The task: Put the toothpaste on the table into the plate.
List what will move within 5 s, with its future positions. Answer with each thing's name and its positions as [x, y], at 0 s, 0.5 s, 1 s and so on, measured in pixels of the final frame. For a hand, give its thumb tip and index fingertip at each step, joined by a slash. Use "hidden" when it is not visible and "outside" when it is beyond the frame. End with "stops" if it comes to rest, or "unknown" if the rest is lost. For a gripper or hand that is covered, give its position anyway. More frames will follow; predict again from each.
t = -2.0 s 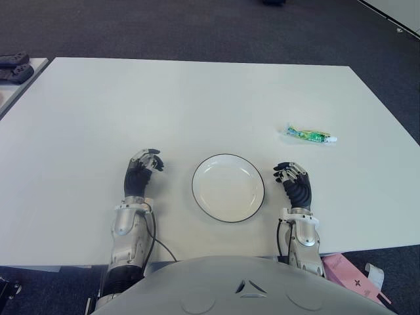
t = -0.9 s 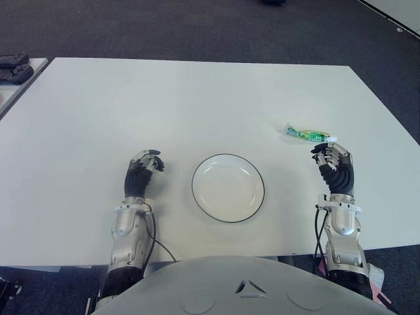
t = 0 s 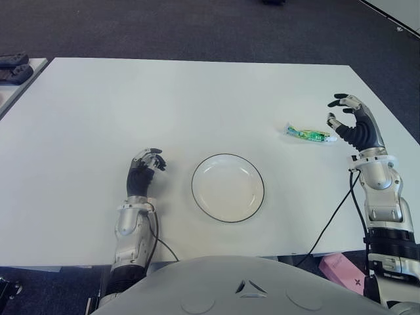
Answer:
green toothpaste tube: [310, 135] [310, 135] [310, 135] [310, 135] [311, 135] [313, 136] [322, 137] stops
left robot hand: [157, 159]/[161, 151] [157, 158]/[163, 150] [156, 159]/[161, 151] [155, 160]/[160, 152] [154, 162]/[158, 154] [152, 165]/[157, 157] [148, 167]/[154, 159] stops
right robot hand: [330, 114]/[328, 105] [308, 112]/[312, 96] [296, 123]/[298, 109] [293, 134]/[292, 120] [293, 143]/[291, 128] [295, 151]/[292, 136] [303, 150]/[301, 137] [304, 148]/[304, 136] [306, 122]/[308, 102] [316, 113]/[319, 90] [323, 109]/[329, 85]

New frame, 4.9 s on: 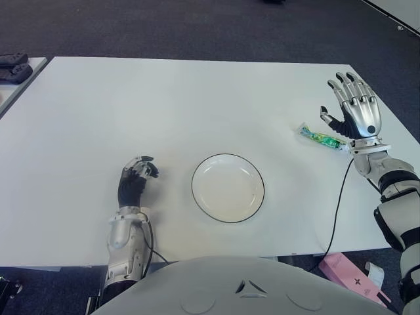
right robot hand: [323, 106]/[329, 81] [323, 118]/[329, 99] [326, 129]/[333, 116] [325, 136]/[331, 123] [322, 144]/[328, 132] [318, 149]/[326, 139] [315, 151]/[324, 141] [315, 152]/[324, 141] [320, 152]/[325, 141] [327, 148]/[326, 138] [326, 146]/[326, 136]

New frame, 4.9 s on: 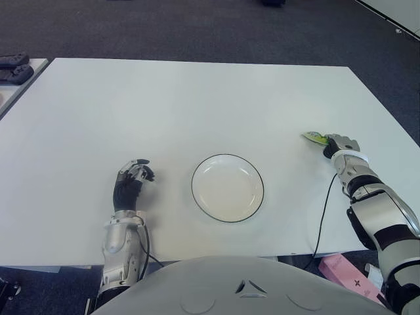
green toothpaste tube: [325, 141] [326, 137] [306, 120] [286, 103] [259, 102] [228, 126] [216, 160] [212, 179] [216, 183] [223, 187] [229, 189]
right robot hand: [325, 147]/[325, 136] [326, 142]/[329, 133] [302, 127]/[308, 115] [278, 112]/[286, 98] [251, 111]/[258, 96] [225, 134]/[224, 119] [220, 163]/[211, 153] [220, 179]/[207, 172] [224, 182]/[211, 176] [231, 188]/[210, 174] [237, 192]/[207, 167]

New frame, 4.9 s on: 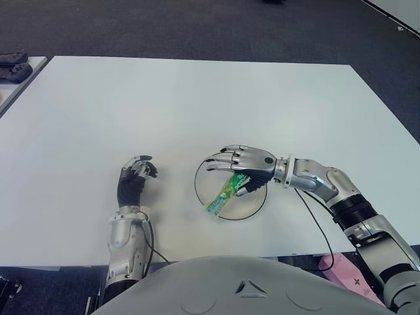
green toothpaste tube: [228, 191] [232, 181] [234, 175] [243, 184] [251, 191] [240, 189] [232, 187] stops
right robot hand: [237, 194]/[206, 169] [239, 184]/[213, 159] [240, 177]/[220, 150] [240, 174]/[225, 143] [242, 166]/[229, 140] [242, 165]/[230, 138] [244, 160]/[233, 134] [250, 138]/[248, 117] [259, 124]/[263, 107] [273, 140]/[280, 124] [280, 153]/[286, 140]

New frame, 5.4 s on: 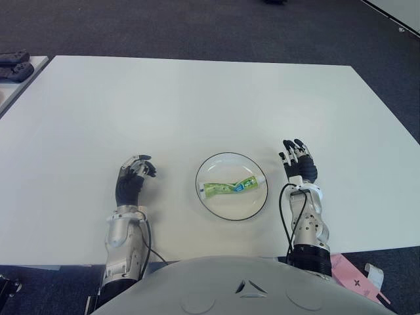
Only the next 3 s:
right robot hand: [279, 154]/[283, 141] [276, 161]/[280, 148] [271, 166]/[274, 152] [267, 171]/[267, 158] [266, 174]/[264, 161] stops

